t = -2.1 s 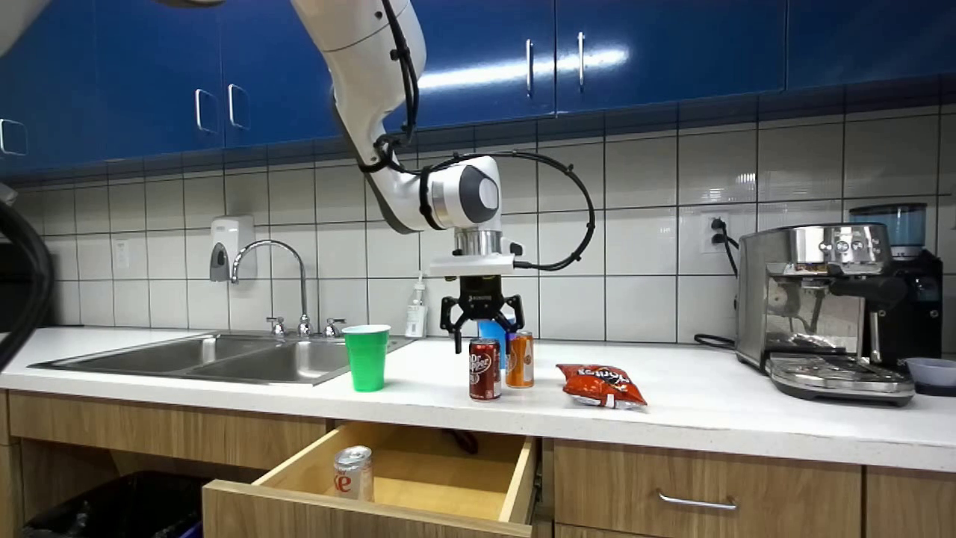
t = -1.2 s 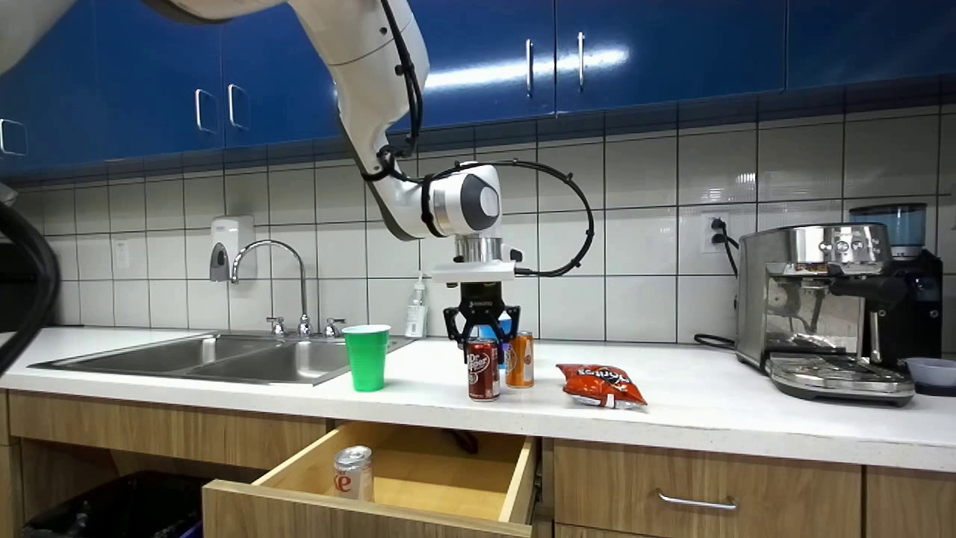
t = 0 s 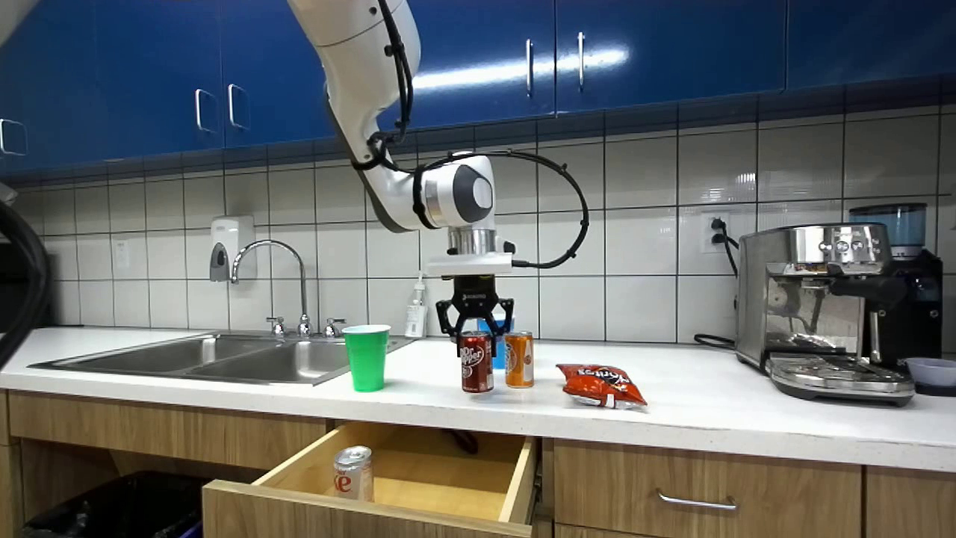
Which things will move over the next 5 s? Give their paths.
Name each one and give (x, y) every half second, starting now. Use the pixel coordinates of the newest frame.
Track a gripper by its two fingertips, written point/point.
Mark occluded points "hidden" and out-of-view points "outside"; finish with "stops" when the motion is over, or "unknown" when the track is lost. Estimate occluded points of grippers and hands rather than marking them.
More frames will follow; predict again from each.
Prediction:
dark red Dr Pepper can: (476, 362) (460, 360) (442, 368) (430, 390) (420, 411) (413, 428) (408, 445) (408, 464) (409, 477) (409, 485) (409, 493)
gripper: (494, 357)/(463, 358) (478, 355)/(445, 356) (462, 361)/(428, 363) (448, 380)/(412, 383) (439, 401)/(402, 406) (431, 417)/(394, 422) (427, 432)/(390, 439) (426, 452)/(388, 460) (427, 470)/(389, 478) (425, 480)/(387, 488) (434, 471)/(378, 484)

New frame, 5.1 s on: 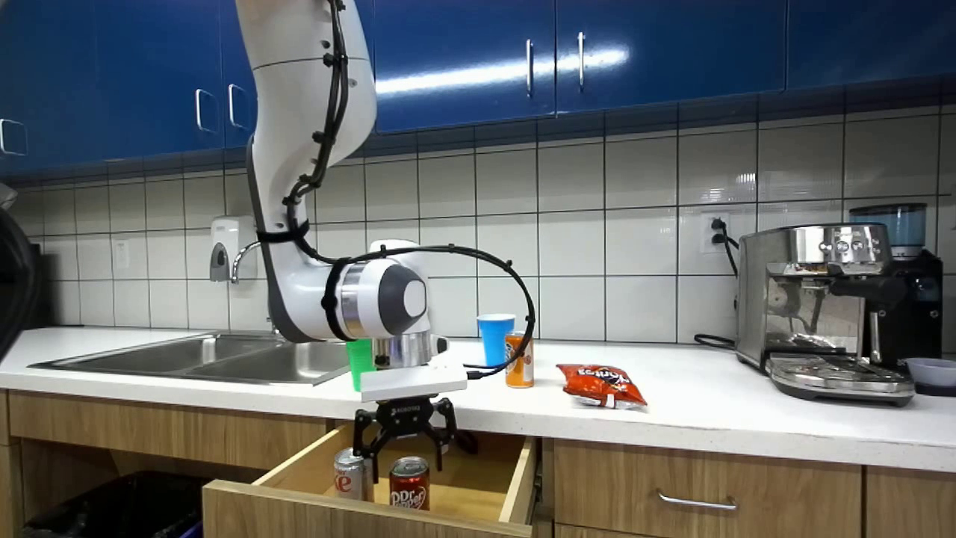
gripper: (435, 469)/(378, 481) (442, 440)/(387, 453) (445, 409)/(389, 419) (463, 369)/(406, 375) (476, 344)/(422, 348) (477, 341)/(423, 345) (479, 345)/(426, 346) (489, 346)/(442, 345) (507, 341)/(464, 339) (523, 339)/(482, 338) (531, 336)/(492, 335)

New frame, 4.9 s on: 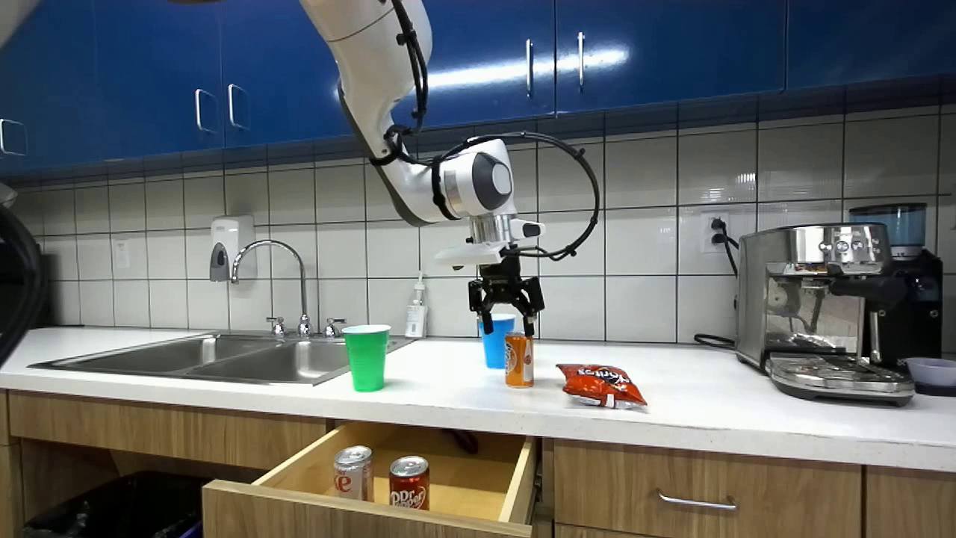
orange Fanta can: (518, 360) (518, 360) (518, 360) (518, 360) (518, 360) (518, 358) (517, 354) (513, 349) (507, 355) (498, 366) (486, 383)
gripper: (530, 337)/(491, 335) (536, 337)/(498, 335) (537, 345)/(500, 342) (537, 348)/(500, 345) (537, 350)/(503, 348) (532, 353)/(508, 352) (532, 349)/(507, 347) (528, 343)/(503, 341) (524, 349)/(498, 347) (515, 359)/(487, 356) (504, 376)/(474, 372)

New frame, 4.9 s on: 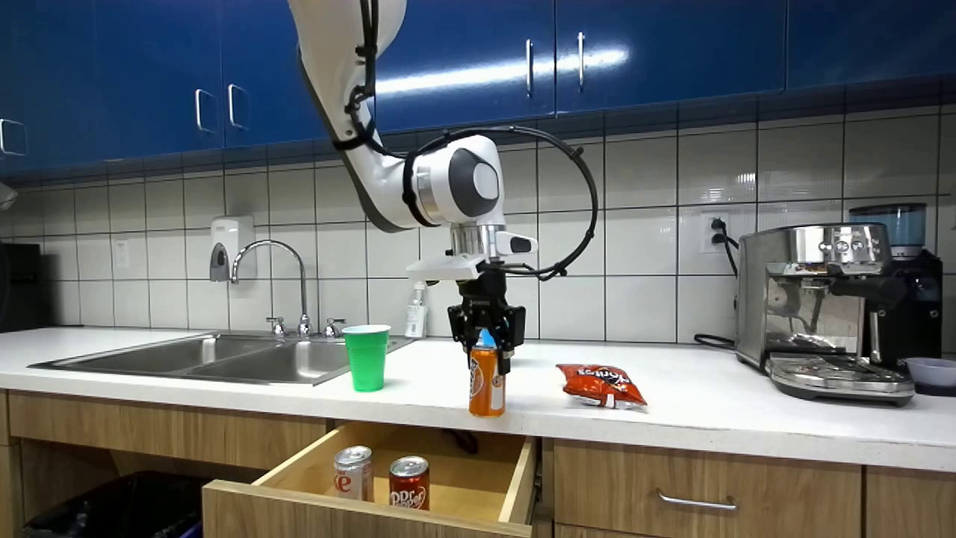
orange Fanta can: (487, 381) (481, 399) (475, 419) (470, 438) (467, 453) (466, 466) (468, 477) (469, 489) (469, 498) stops
gripper: (505, 374)/(476, 370) (497, 391)/(467, 387) (493, 410)/(463, 405) (485, 429)/(456, 423) (481, 446)/(453, 439) (480, 460)/(453, 452) (482, 471)/(455, 463) (483, 486)/(456, 477) (486, 488)/(453, 476) (494, 481)/(454, 467) (497, 456)/(458, 443)

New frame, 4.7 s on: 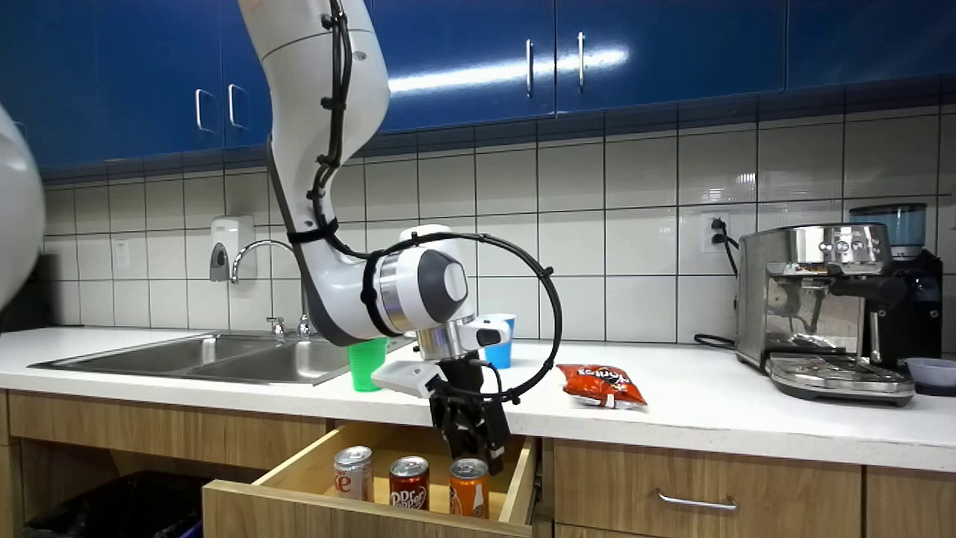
gripper: (496, 472)/(457, 458) (496, 447)/(457, 433) (497, 429)/(453, 419) (492, 408)/(440, 402) (478, 400)/(420, 395) (480, 399)/(421, 395) (479, 399)/(421, 395) (479, 400)/(420, 395) (454, 410)/(393, 406) (422, 422)/(355, 418) (403, 441)/(330, 438)

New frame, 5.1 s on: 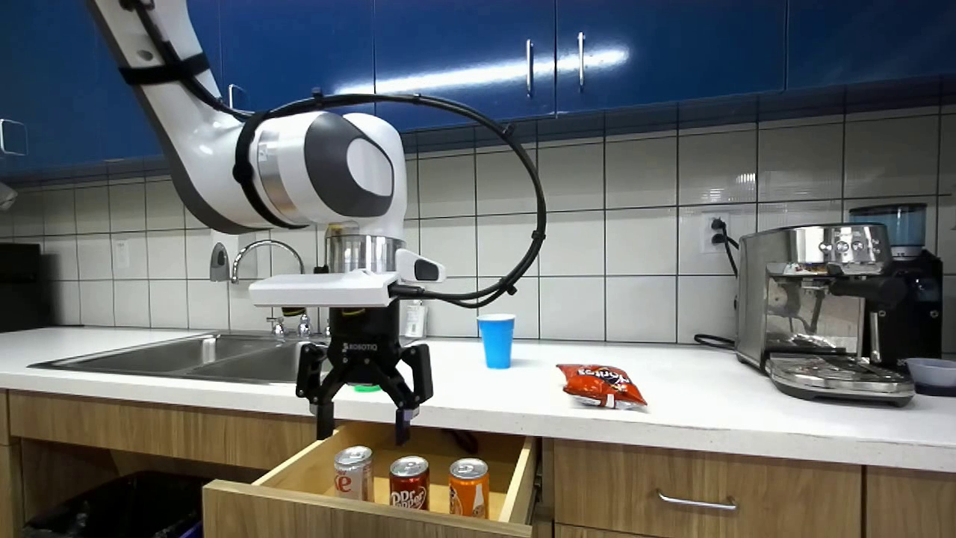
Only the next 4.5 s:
dark red Dr Pepper can: (409, 495) (409, 495) (409, 495) (409, 495) (409, 495) (409, 495) (412, 492) (415, 489) (420, 484) (425, 479)
orange Fanta can: (469, 498) (469, 498) (469, 498) (469, 498) (469, 498) (469, 498) (471, 495) (473, 491) (475, 487) (478, 480)
silver Diet Coke can: (354, 481) (354, 481) (354, 481) (354, 481) (354, 481) (354, 481) (357, 478) (361, 475) (366, 471) (373, 466)
gripper: (402, 443)/(328, 439) (391, 469)/(315, 464) (387, 496)/(310, 491) (387, 515)/(310, 511) (387, 530)/(311, 526) (388, 535)/(313, 532) (392, 531)/(320, 528) (395, 529)/(325, 525) (401, 521)/(333, 518) (409, 511)/(343, 509)

